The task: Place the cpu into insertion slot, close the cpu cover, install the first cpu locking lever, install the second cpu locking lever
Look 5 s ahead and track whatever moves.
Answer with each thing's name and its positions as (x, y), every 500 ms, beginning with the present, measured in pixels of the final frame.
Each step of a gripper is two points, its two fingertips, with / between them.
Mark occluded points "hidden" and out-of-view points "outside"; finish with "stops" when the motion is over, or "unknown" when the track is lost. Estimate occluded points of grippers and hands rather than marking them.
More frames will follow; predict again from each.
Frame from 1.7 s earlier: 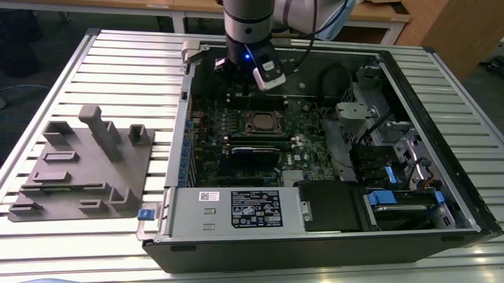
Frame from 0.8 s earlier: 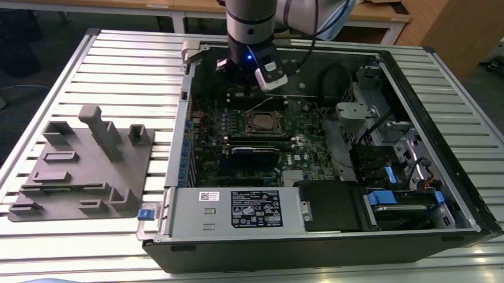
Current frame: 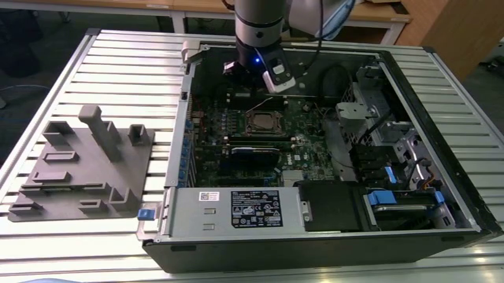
gripper: (254, 95)/(254, 95) (258, 96)/(258, 96) (261, 98)/(261, 98) stops

